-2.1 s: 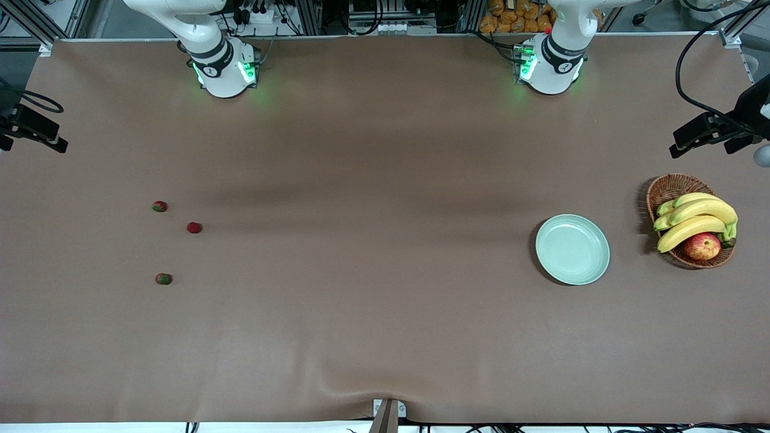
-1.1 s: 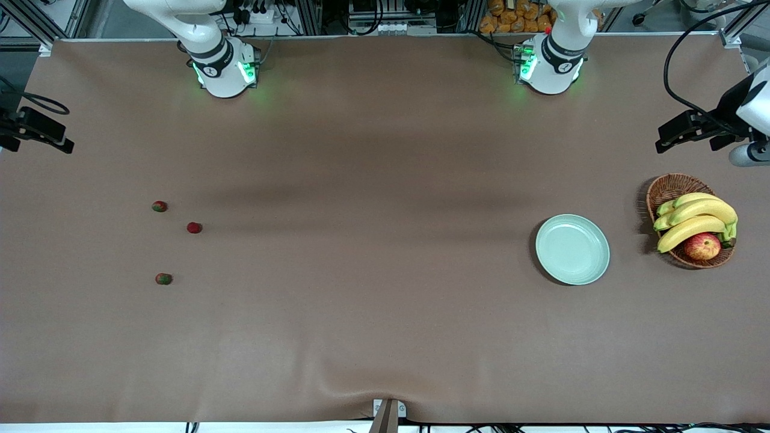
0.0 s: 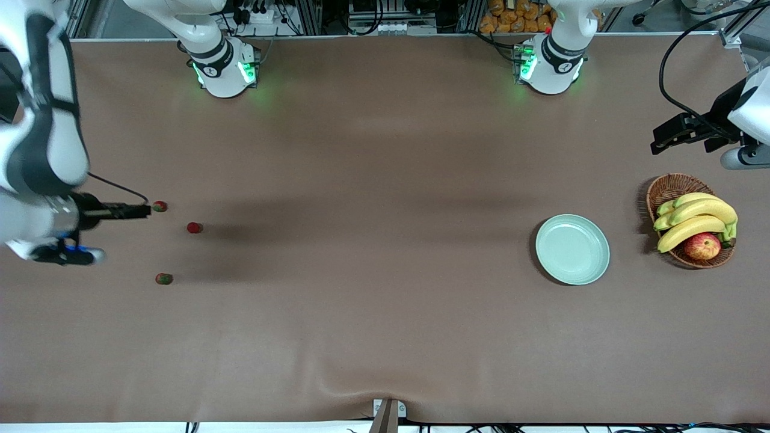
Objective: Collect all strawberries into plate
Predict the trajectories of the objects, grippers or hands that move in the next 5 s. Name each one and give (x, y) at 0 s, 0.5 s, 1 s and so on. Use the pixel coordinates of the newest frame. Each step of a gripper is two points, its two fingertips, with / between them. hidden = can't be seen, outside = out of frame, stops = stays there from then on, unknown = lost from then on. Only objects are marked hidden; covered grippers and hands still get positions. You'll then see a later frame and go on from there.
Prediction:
red strawberry: (194, 227) (194, 227) (194, 227) hidden hidden hidden (262, 246) (336, 245) hidden hidden hidden
robot's left gripper: (654, 151)/(703, 148) (652, 152)/(701, 149) (652, 152)/(701, 149) (653, 153)/(701, 150) (652, 153)/(701, 150) (652, 153)/(701, 150) (652, 153)/(701, 150) (652, 154)/(701, 151) (647, 163)/(696, 160) (585, 194)/(627, 185) (496, 232)/(530, 215)
robot's right gripper: (114, 208)/(149, 210) (149, 224)/(179, 225) (169, 225)/(198, 225) (179, 227)/(203, 227) (189, 225)/(199, 225) (178, 233)/(189, 232) (259, 245)/(270, 241) (350, 244)/(360, 239) (407, 227)/(417, 224) (410, 230)/(427, 225) (382, 246)/(414, 239)

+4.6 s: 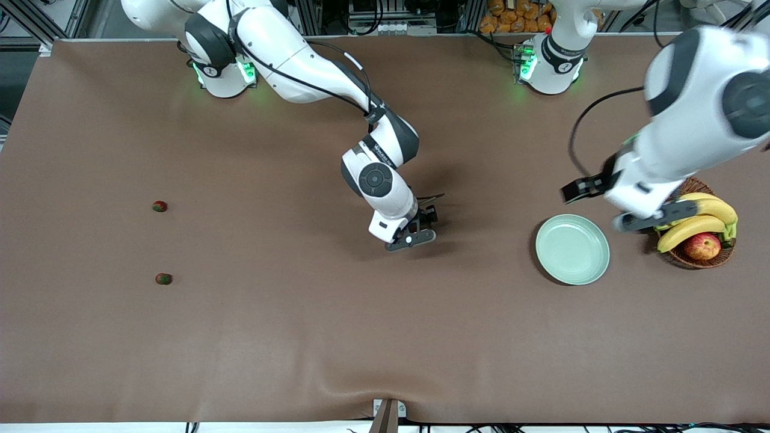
red strawberry: hidden hidden (416, 230) hidden hidden hidden hidden hidden hidden (581, 249) hidden
robot's left gripper: (570, 199)/(611, 189) (480, 235)/(513, 218) (420, 245)/(448, 227) (410, 242)/(432, 228) (412, 238)/(425, 229) (426, 246)/(434, 240) (516, 254)/(525, 248) (561, 248)/(571, 244) (582, 252)/(597, 247) (576, 257)/(608, 247) (557, 252)/(589, 241)
robot's right gripper: (408, 231)/(429, 225) (366, 252)/(399, 246) (240, 286)/(276, 283) (163, 295)/(197, 288) (135, 294)/(168, 286) (146, 279)/(176, 273) (145, 282)/(176, 276) (151, 282)/(170, 278) (161, 283)/(173, 281) (235, 296)/(246, 289) (335, 275)/(346, 269)

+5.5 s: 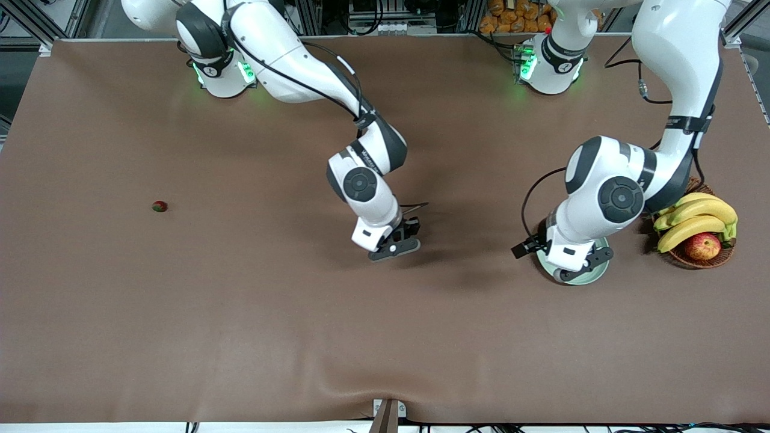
strawberry with green leaves: hidden hidden (408, 233) (408, 233) hidden hidden (439, 260) (486, 265) (526, 260) (556, 253) (561, 257)
robot's left gripper: (519, 252)/(549, 236) (497, 251)/(526, 235) (461, 250)/(488, 231) (406, 246)/(429, 225) (399, 240)/(417, 220) (405, 242)/(413, 232) (443, 273)/(449, 262) (490, 275)/(497, 264) (524, 264)/(534, 256) (558, 259)/(569, 253) (561, 257)/(571, 252)
robot's right gripper: (396, 243)/(408, 239) (398, 243)/(425, 235) (331, 266)/(366, 262) (218, 259)/(253, 263) (140, 225)/(172, 227) (132, 204)/(160, 203) (142, 204)/(170, 202) (145, 206)/(173, 204) (151, 205)/(169, 204) (155, 216)/(165, 214) (190, 266)/(200, 260)

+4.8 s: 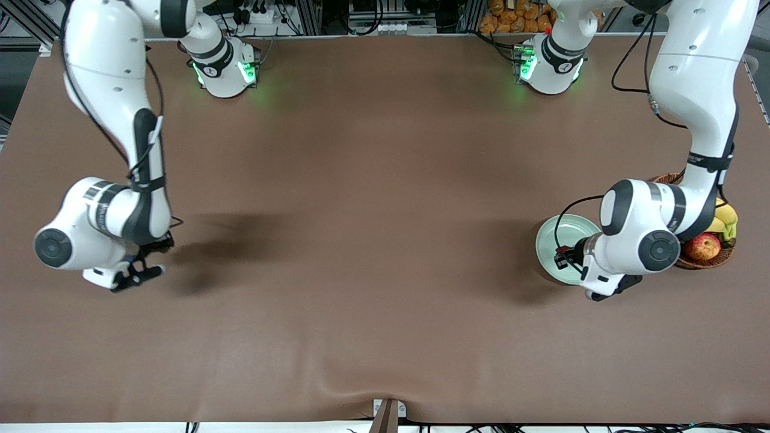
strawberry with green leaves: (563, 253) (559, 263) (558, 268) stops
robot's left gripper: (560, 257)/(571, 252) (559, 258)/(579, 250) (547, 262)/(576, 248) (518, 265)/(543, 245) (475, 265)/(497, 241) (443, 272)/(462, 247) (399, 267)/(417, 245) (398, 260)/(412, 246) (401, 258)/(415, 245) (403, 256)/(412, 248) (481, 279)/(492, 271)
robot's right gripper: (161, 248)/(171, 244) (259, 277)/(268, 269) (344, 264)/(354, 258) (393, 252)/(403, 247) (397, 247)/(416, 238) (350, 276)/(383, 267) (245, 294)/(280, 286) (135, 245)/(175, 240) (73, 200)/(116, 194) (56, 168)/(102, 163) (41, 151)/(88, 148)

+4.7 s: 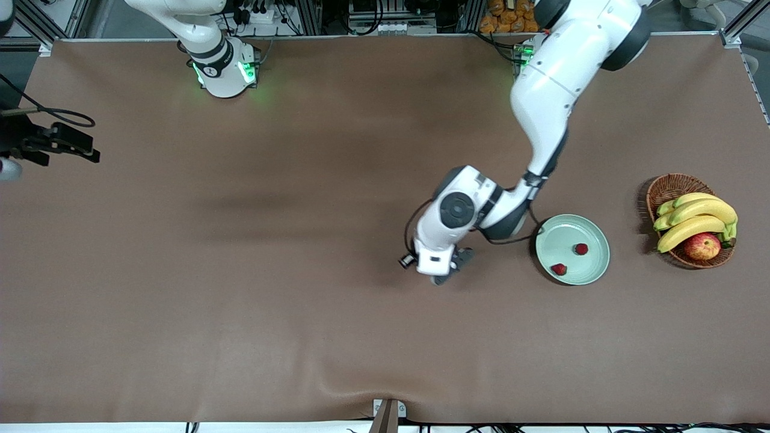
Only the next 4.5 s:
robot's left gripper: (411, 263)/(420, 255) (506, 279)/(517, 272) (546, 257)/(558, 253) (561, 247)/(576, 242) (587, 256)/(622, 243) (627, 214)/(673, 200) (653, 177)/(702, 170) (649, 158)/(697, 152) (659, 159)/(708, 153) (657, 160)/(706, 155)
robot's right gripper: (51, 161)/(97, 158) (40, 151)/(88, 148) (26, 155)/(76, 153) (21, 153)/(71, 152) stops

